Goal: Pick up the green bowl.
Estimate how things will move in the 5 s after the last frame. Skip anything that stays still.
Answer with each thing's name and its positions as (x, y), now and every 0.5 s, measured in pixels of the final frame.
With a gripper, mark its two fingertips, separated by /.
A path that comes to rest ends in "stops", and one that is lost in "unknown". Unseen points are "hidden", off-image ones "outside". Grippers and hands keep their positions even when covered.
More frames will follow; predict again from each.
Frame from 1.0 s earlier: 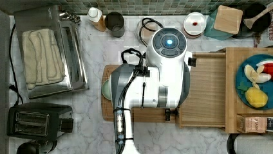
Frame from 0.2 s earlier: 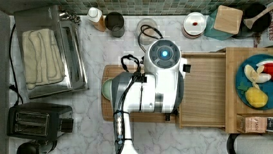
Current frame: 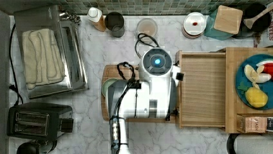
green bowl: (113, 89) hidden hidden hidden hidden (113, 89) (113, 89) (116, 92) (116, 89) (118, 92) (122, 91)
gripper: (149, 81)/(147, 78) (130, 88)/(127, 85) (118, 97)/(108, 83) (118, 101)/(106, 86) (120, 104)/(110, 89) (124, 107)/(115, 92) (124, 110)/(116, 95) (123, 108)/(117, 97) (120, 101)/(119, 98) (122, 104)/(121, 101) (128, 104)/(126, 100)

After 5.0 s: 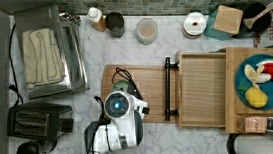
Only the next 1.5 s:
green bowl: (122, 91) (126, 86) (133, 73) (142, 73)
gripper: (128, 104)/(126, 100) (130, 101)/(129, 97) (140, 89)/(139, 85) (148, 90)/(146, 86)

